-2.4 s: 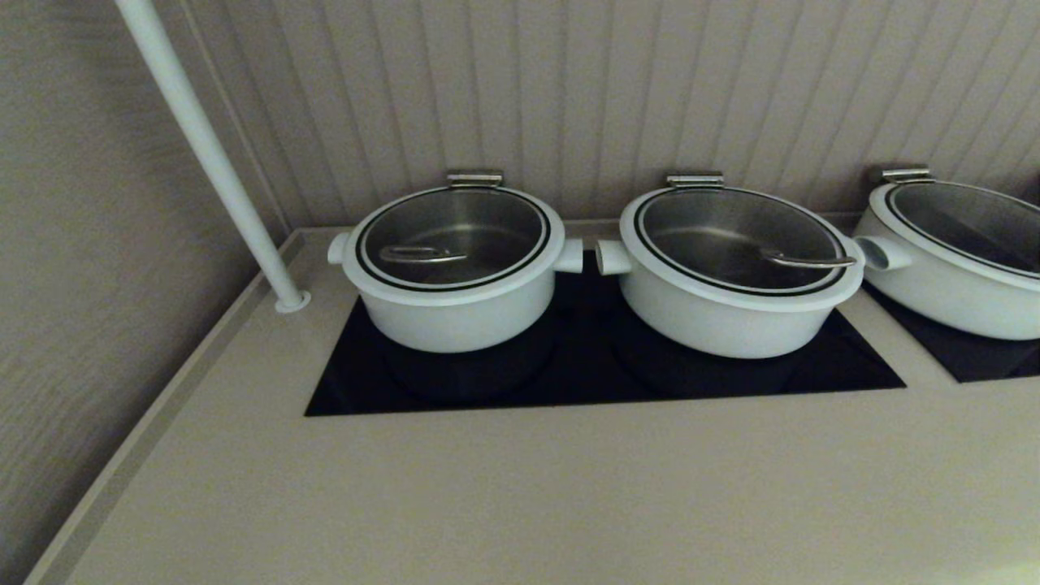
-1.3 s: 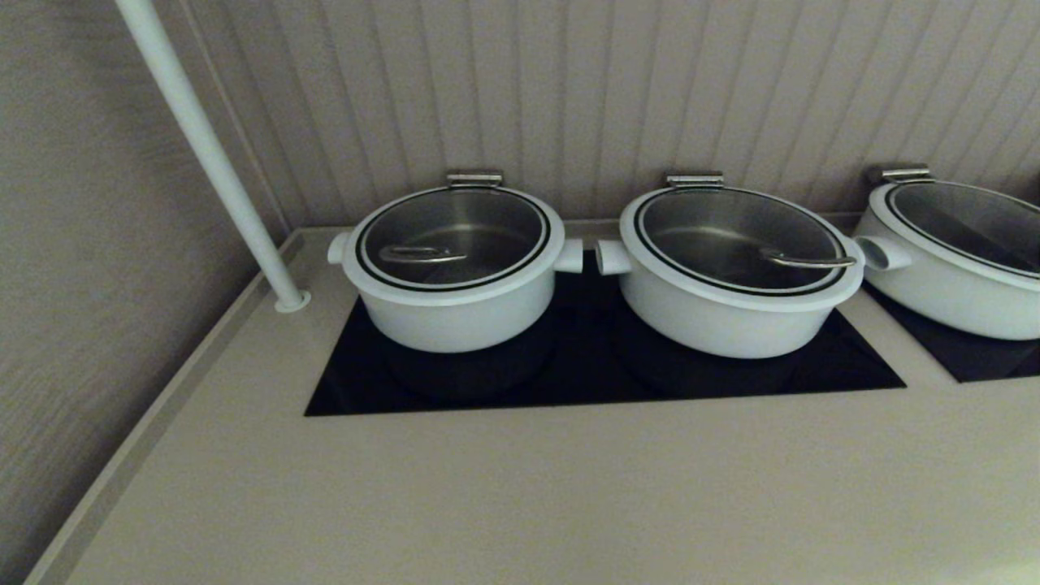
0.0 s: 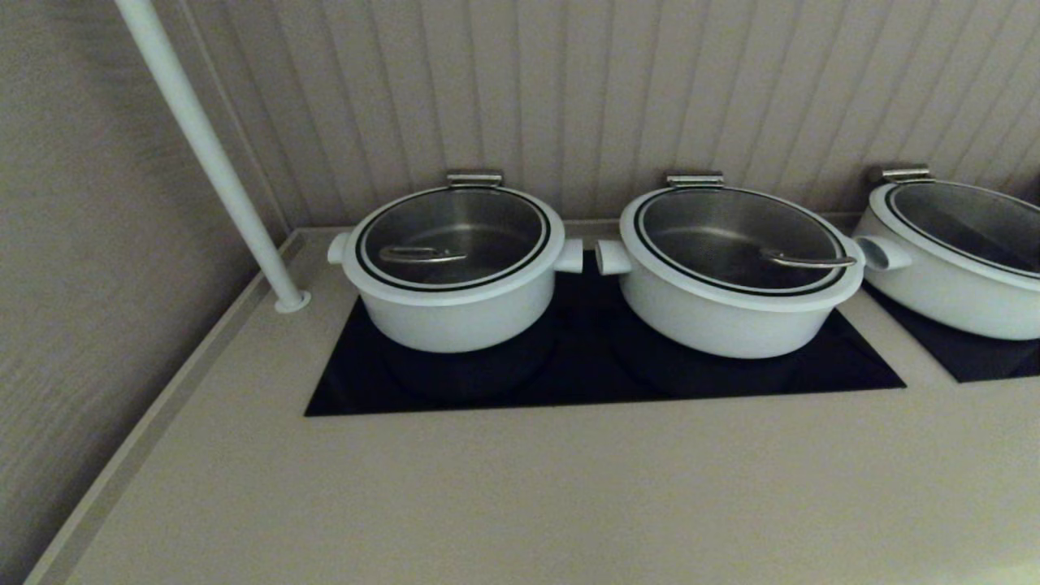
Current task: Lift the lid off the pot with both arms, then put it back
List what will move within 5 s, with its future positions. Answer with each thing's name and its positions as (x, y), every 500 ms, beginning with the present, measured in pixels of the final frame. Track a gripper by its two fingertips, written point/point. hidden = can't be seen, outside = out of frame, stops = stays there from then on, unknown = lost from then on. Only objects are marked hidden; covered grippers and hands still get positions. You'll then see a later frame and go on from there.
robot's left gripper: outside outside (133, 485)/(132, 491) (251, 415)/(252, 419) (290, 396)/(291, 399) (322, 361)/(323, 364) (353, 364)/(354, 366) (397, 338)/(398, 340) (427, 346)/(429, 348) (439, 328)/(442, 329) (442, 324)/(444, 326)

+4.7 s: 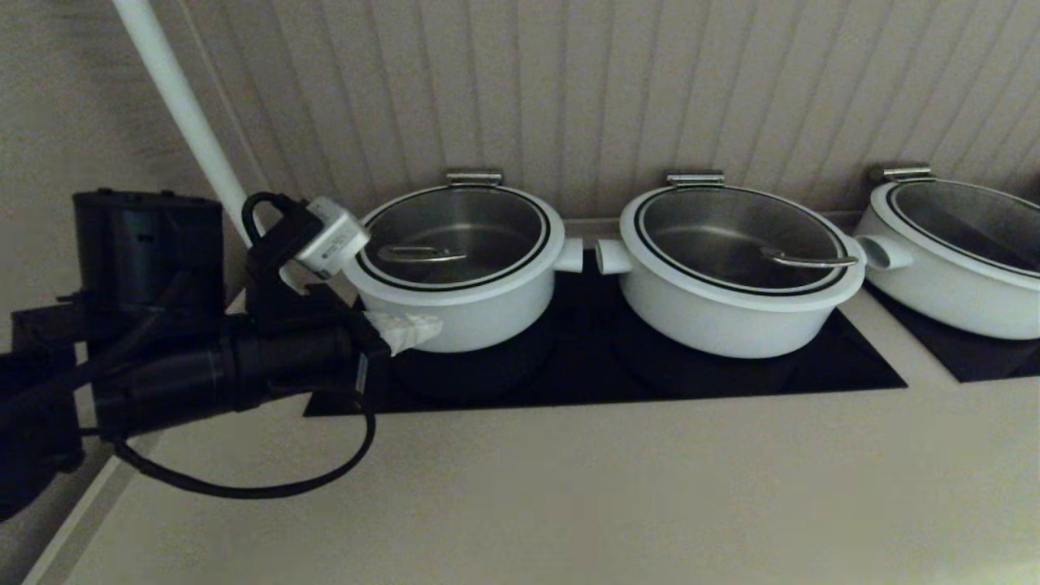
robot's left gripper: (441, 321)/(443, 323) (445, 309)/(447, 310) (446, 317)/(448, 318) (449, 310)/(451, 311) (452, 306)/(454, 307) (444, 299)/(446, 300) (444, 281)/(446, 282) (440, 274)/(442, 275) (432, 267)/(434, 268) stops

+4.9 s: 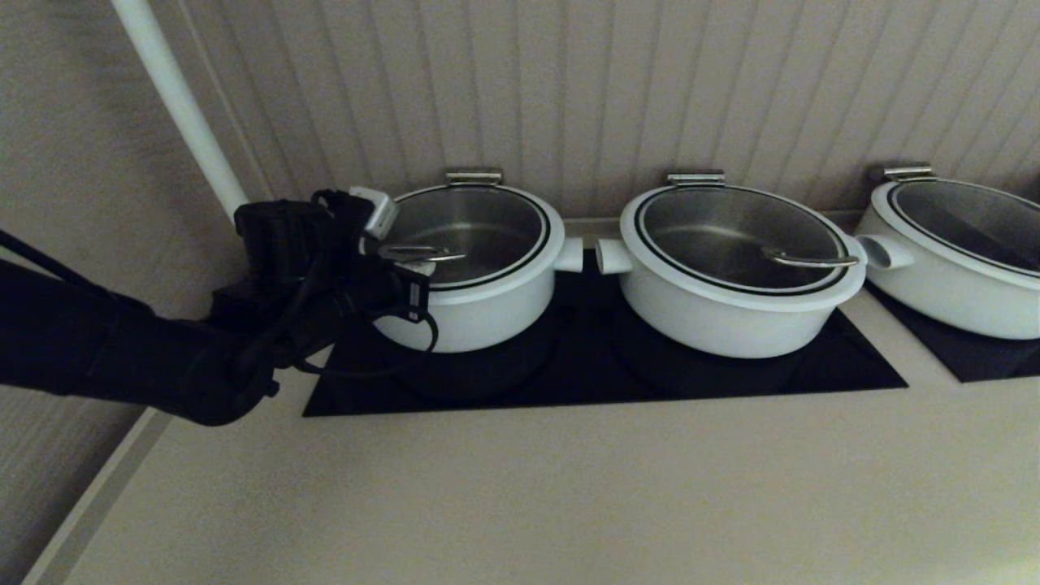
white-rimmed glass pot lid: (455, 240) (453, 237) (453, 230) (452, 224) (452, 220) (450, 213) stops
robot's left gripper: (431, 263)/(434, 263) (419, 246)/(421, 247) (416, 238)/(418, 238) (415, 214)/(417, 214) (414, 209)/(416, 209) (413, 194)/(416, 194) stops
robot's right gripper: outside outside outside outside outside outside outside outside outside (973, 444)/(976, 441) (876, 423)/(877, 419)

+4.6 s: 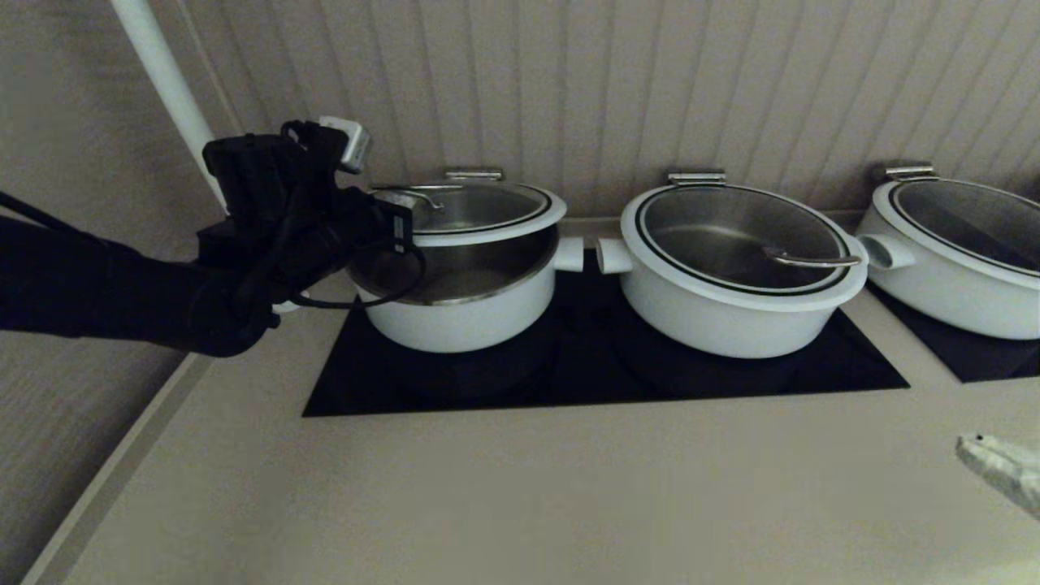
robot's right gripper: (946, 432)/(949, 428) (866, 418)/(867, 414) (791, 416)/(792, 412) (723, 365)/(724, 361) (661, 347)/(662, 344) (630, 329)/(631, 326) (604, 310)/(605, 307) (575, 296)/(576, 294) (555, 290)/(556, 288) (548, 284)/(549, 282) (542, 270)/(544, 268)

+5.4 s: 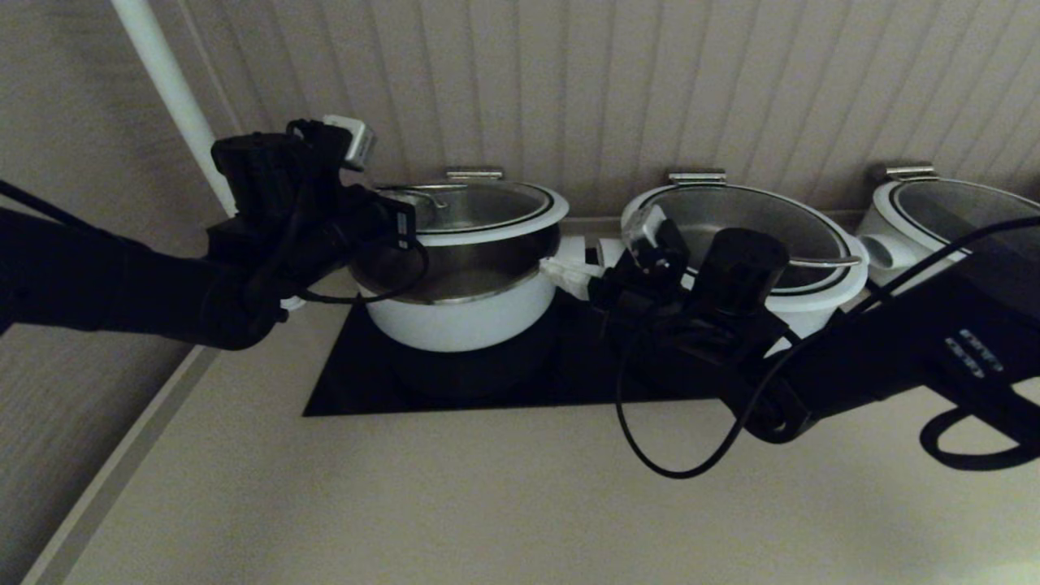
robot's right gripper: (538, 260)/(540, 258) (530, 254)/(532, 252) (524, 267)/(526, 265) (524, 263)/(525, 261) (522, 248)/(524, 247) (519, 237)/(521, 235) (516, 235)/(518, 233) (505, 248)/(507, 246) (502, 245)/(504, 244) (498, 232)/(500, 230) (498, 230)/(500, 228)

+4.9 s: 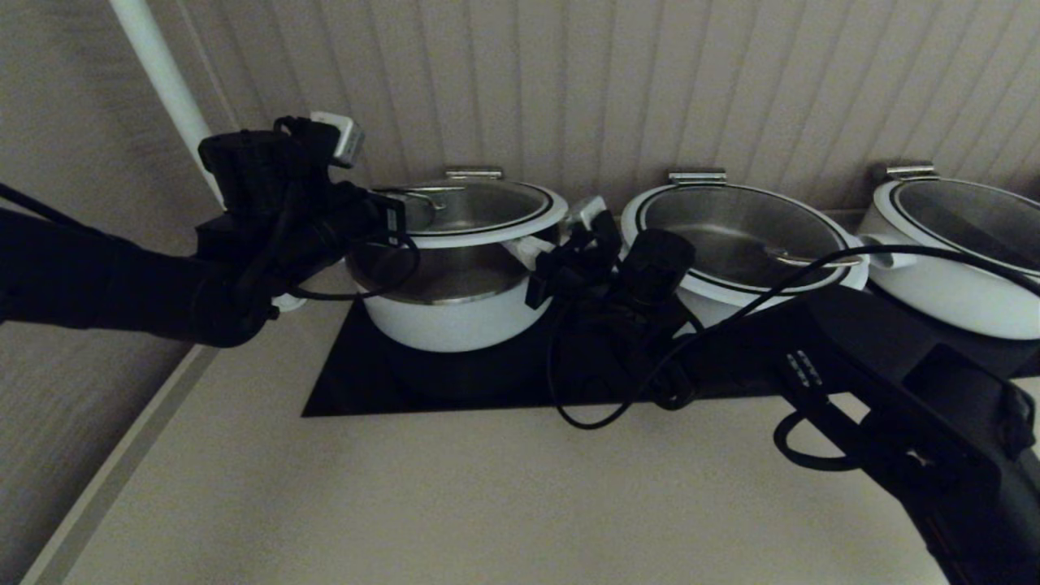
robot's left gripper: (405, 188)/(407, 188) (401, 192)/(403, 193) (396, 192)/(398, 192) (387, 196)/(389, 196) (373, 204)/(376, 204) (357, 214)/(360, 214) (347, 213)/(350, 214) (345, 232)/(348, 233) (343, 235)/(346, 236) (338, 240)/(341, 241) (337, 260)/(339, 261)

